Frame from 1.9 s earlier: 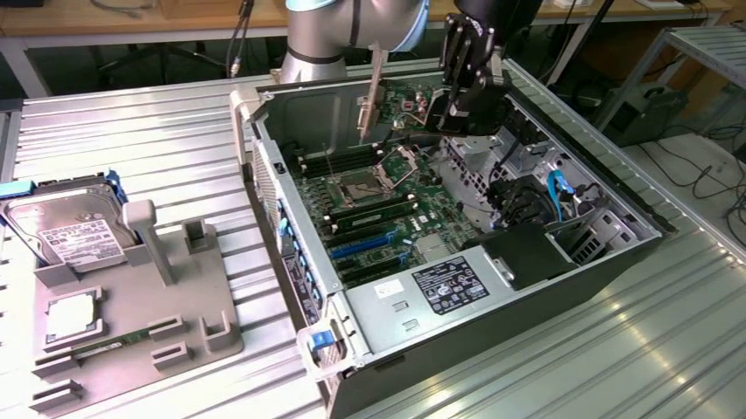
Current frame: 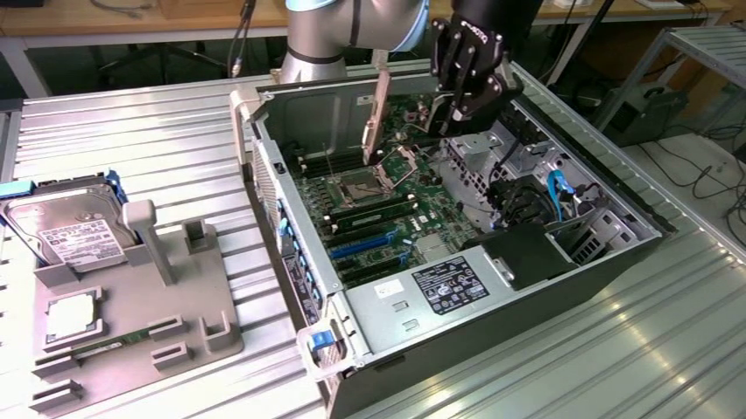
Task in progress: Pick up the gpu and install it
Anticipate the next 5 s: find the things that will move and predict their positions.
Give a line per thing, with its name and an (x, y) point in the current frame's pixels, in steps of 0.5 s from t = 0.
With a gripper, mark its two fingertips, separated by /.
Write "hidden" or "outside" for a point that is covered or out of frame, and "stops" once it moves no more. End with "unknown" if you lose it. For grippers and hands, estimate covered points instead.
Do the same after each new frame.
green graphics card with metal bracket: (432, 115) (432, 118) (431, 120) (431, 122) (430, 125) (430, 128) (430, 132) (429, 134) (429, 137) stops
gripper: (441, 120)/(448, 131) (439, 124)/(447, 135) (437, 125)/(444, 135) (434, 126)/(442, 136) (433, 130)/(441, 140) (433, 133)/(441, 143) (432, 135)/(440, 146) (431, 139)/(439, 149) (430, 142)/(437, 152) (428, 145)/(436, 155) (427, 147)/(435, 157)

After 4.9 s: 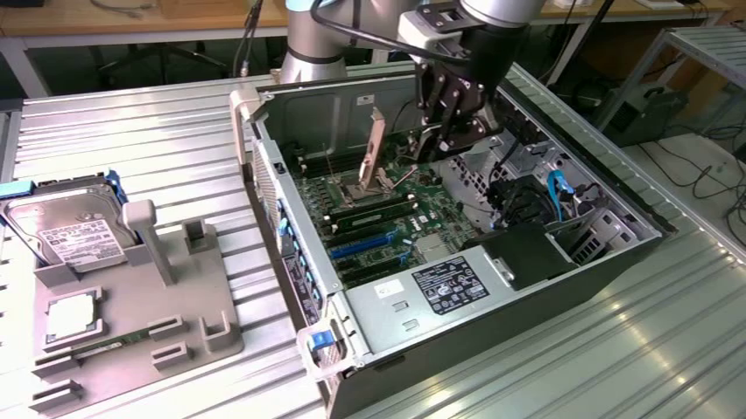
green graphics card with metal bracket: (428, 142) (425, 146) (422, 150) (417, 154) (414, 158) (412, 160) (411, 163) (409, 165) (407, 168) (405, 171) (402, 174)
gripper: (427, 147)/(435, 157) (425, 151)/(433, 161) (418, 158)/(426, 168) (415, 162)/(423, 172) (413, 165)/(420, 175) (412, 168)/(419, 178) (409, 170)/(416, 180) (409, 172)/(416, 182) (409, 174)/(416, 184) (408, 178)/(414, 188) (405, 179)/(412, 190)

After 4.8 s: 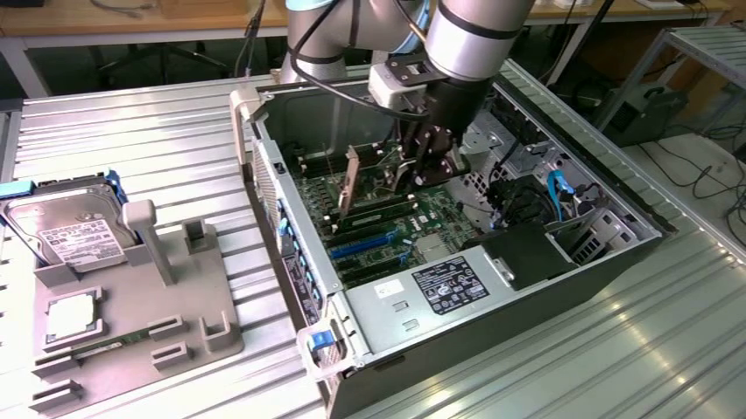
green graphics card with metal bracket: (403, 173) (400, 176) (397, 178) (394, 181) (391, 183) (389, 186) (388, 188) (387, 190) (385, 192) (383, 197) (380, 203)
gripper: (406, 179)/(413, 189) (404, 180)/(411, 191) (403, 182)/(410, 192) (399, 184)/(406, 194) (394, 186)/(401, 196) (393, 187)/(400, 197) (392, 190)/(398, 201) (390, 192)/(397, 203) (390, 195)/(396, 205) (389, 198)/(395, 208) (384, 206)/(389, 216)

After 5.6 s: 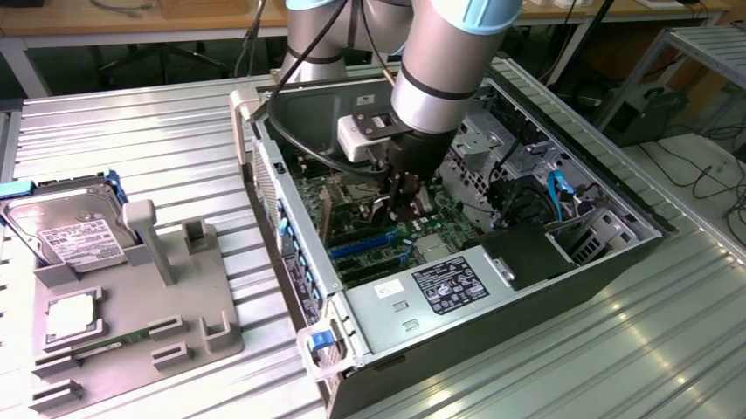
green graphics card with metal bracket: (377, 209) (376, 212) (375, 214) (374, 215) (373, 216) (372, 217) (371, 219) (368, 221) (366, 224) stops
gripper: (383, 211)/(389, 221) (383, 213)/(388, 223) (382, 215)/(388, 225) (380, 217)/(386, 227) (379, 220)/(384, 230) (379, 222)/(384, 232) (378, 222)/(384, 232) (376, 224)/(381, 234) (373, 226)/(379, 236) stops

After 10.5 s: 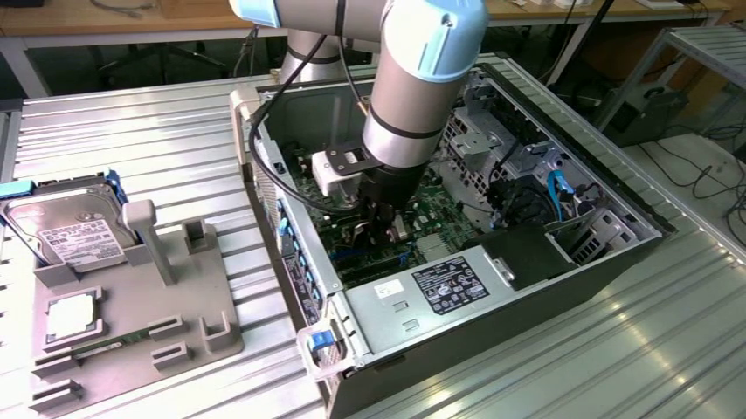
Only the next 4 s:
gripper: (365, 235)/(370, 245) (364, 234)/(369, 244) (364, 233)/(369, 243) (363, 235)/(368, 245) (363, 236)/(368, 246) (363, 236)/(368, 246) (362, 235)/(368, 247) (363, 229)/(370, 244) (366, 219)/(374, 234)

